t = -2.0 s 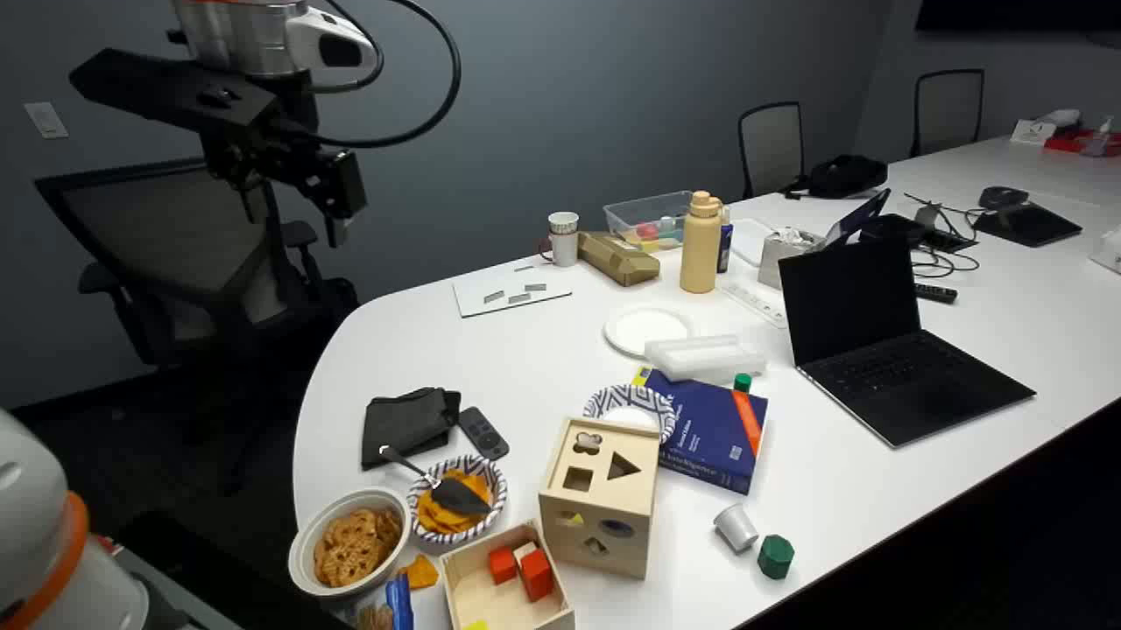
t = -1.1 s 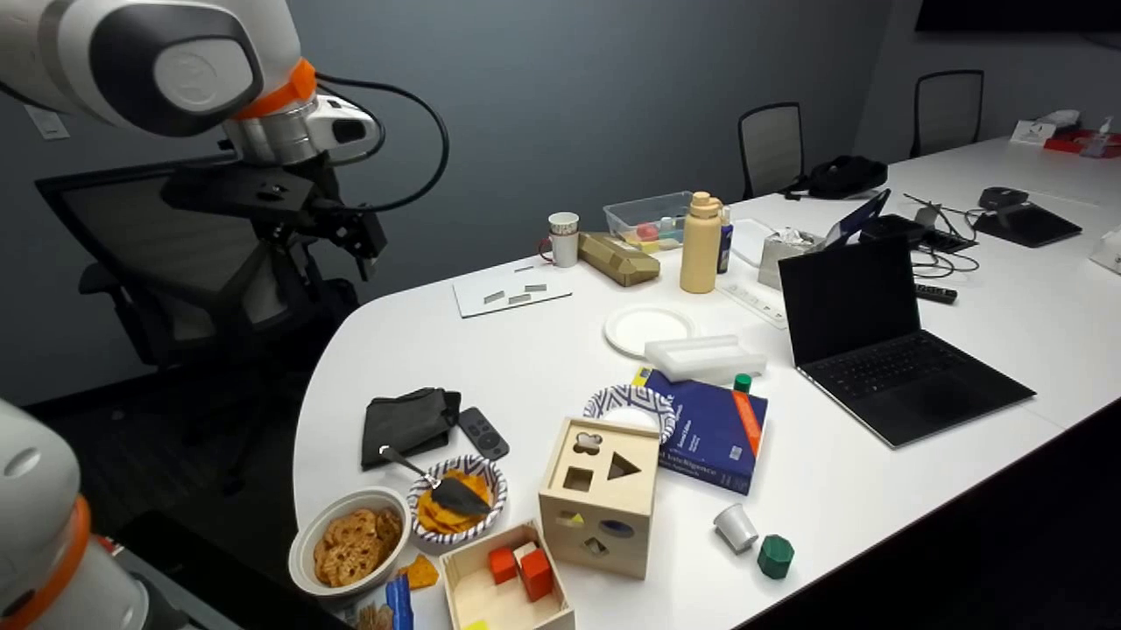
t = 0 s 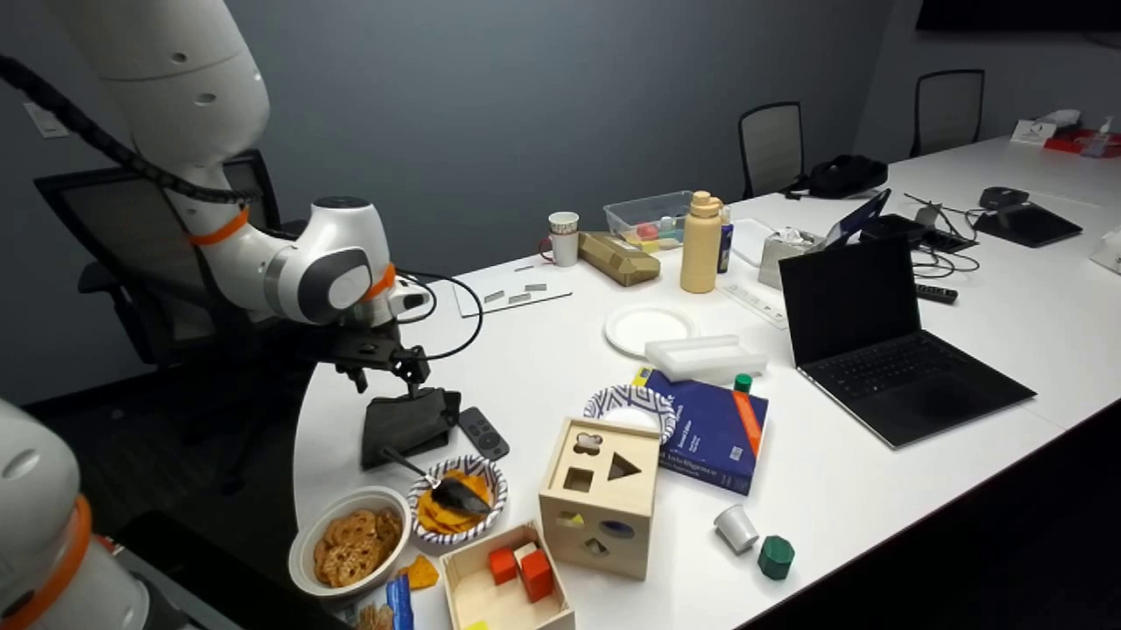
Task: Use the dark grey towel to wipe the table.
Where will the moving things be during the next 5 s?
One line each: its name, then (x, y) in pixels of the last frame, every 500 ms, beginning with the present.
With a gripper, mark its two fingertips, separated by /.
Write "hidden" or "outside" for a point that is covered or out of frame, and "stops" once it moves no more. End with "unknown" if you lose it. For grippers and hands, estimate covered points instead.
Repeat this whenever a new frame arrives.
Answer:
dark grey towel: (408, 425) (408, 425) (406, 429) (405, 427) (446, 390) (496, 370) (531, 388) (553, 402) (560, 395) (534, 385) (531, 398)
gripper: (412, 395)/(365, 390) (434, 413)/(389, 407) (430, 424)/(398, 420) (415, 416)/(409, 415) (444, 378)/(444, 378) (504, 353)/(504, 353) (537, 371)/(537, 371) (561, 393)/(561, 393) (579, 385)/(579, 385) (542, 379)/(542, 379) (533, 388)/(533, 388)

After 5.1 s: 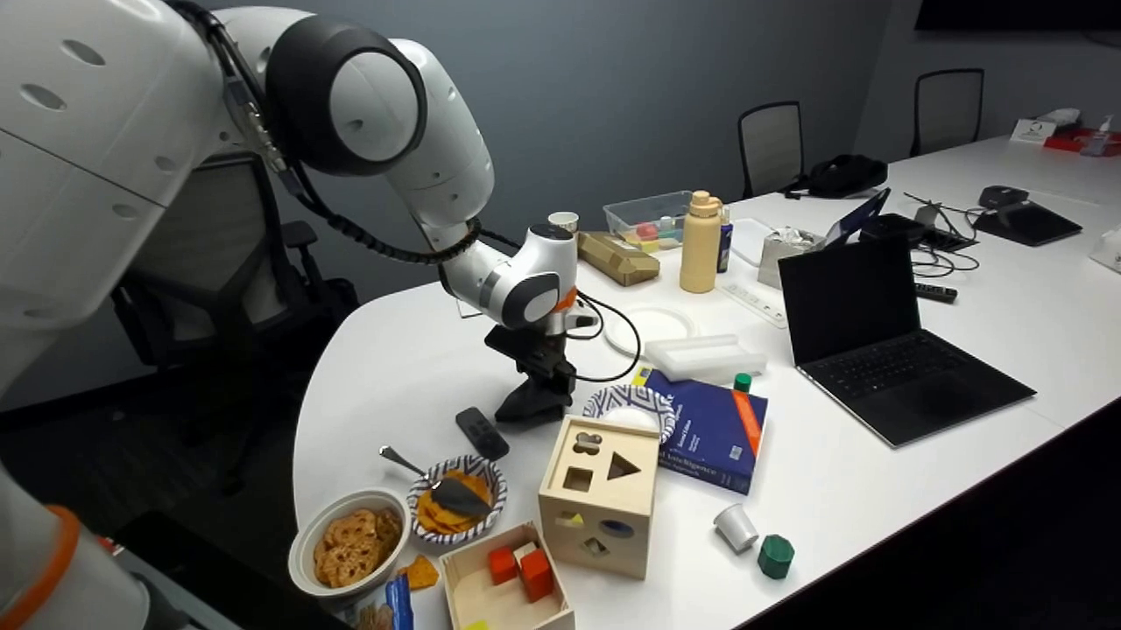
dark grey towel: (532, 403) (546, 405) (546, 409) (528, 416) (540, 425) (542, 420) (536, 424) (531, 435) (525, 447) (523, 437) (522, 421)
dark grey remote control: (482, 432) (482, 432) (482, 432) (482, 432) (482, 432) (482, 432) (474, 436) (462, 442) (450, 448) stops
wooden shape sorter box: (599, 495) (599, 495) (599, 495) (599, 495) (599, 495) (599, 495) (603, 504) (609, 516) (615, 529) (619, 534) (621, 537)
gripper: (543, 393)/(543, 393) (577, 407)/(577, 407) (545, 387)/(545, 387) (528, 402)/(528, 402) (555, 418)/(555, 418) (562, 416)/(562, 416) (531, 403)/(531, 403) (509, 415)/(509, 415) (527, 437)/(527, 437) (553, 436)/(553, 436) (535, 415)/(535, 415)

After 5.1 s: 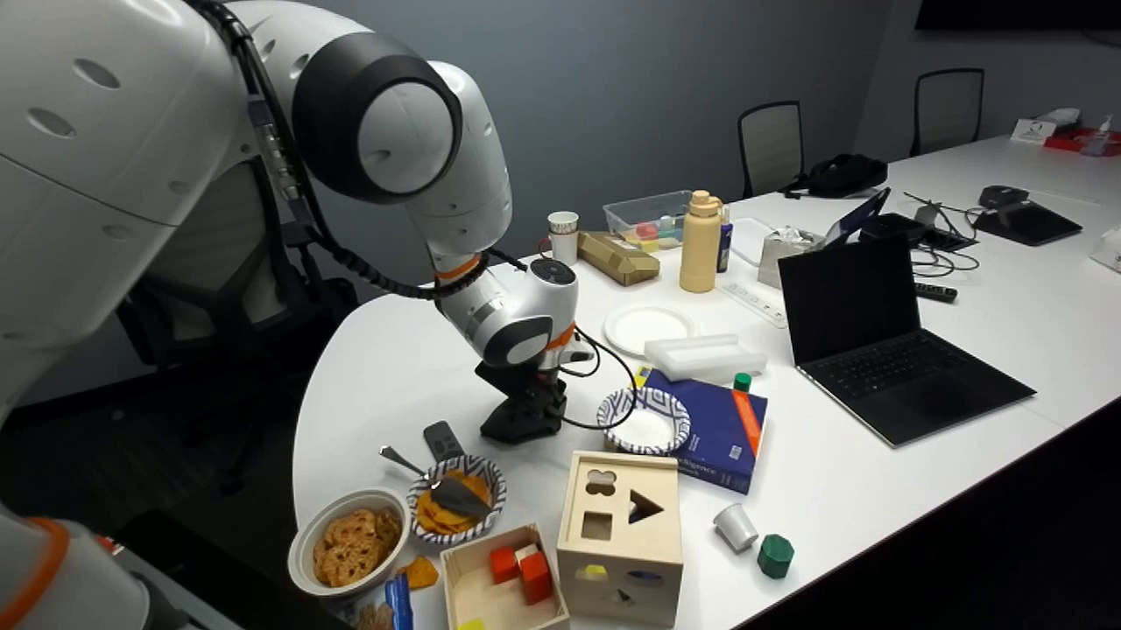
dark grey towel: (522, 418) (532, 415) (542, 412) (544, 407) (518, 404) (469, 388) (402, 388) (349, 415) (350, 445) stops
gripper: (531, 414)/(531, 414) (522, 417)/(522, 417) (555, 413)/(555, 413) (555, 397)/(555, 397) (525, 396)/(525, 396) (490, 377)/(490, 377) (392, 366)/(392, 366) (356, 400)/(356, 400) (358, 426)/(358, 426) (368, 436)/(347, 431) (378, 406)/(329, 395)

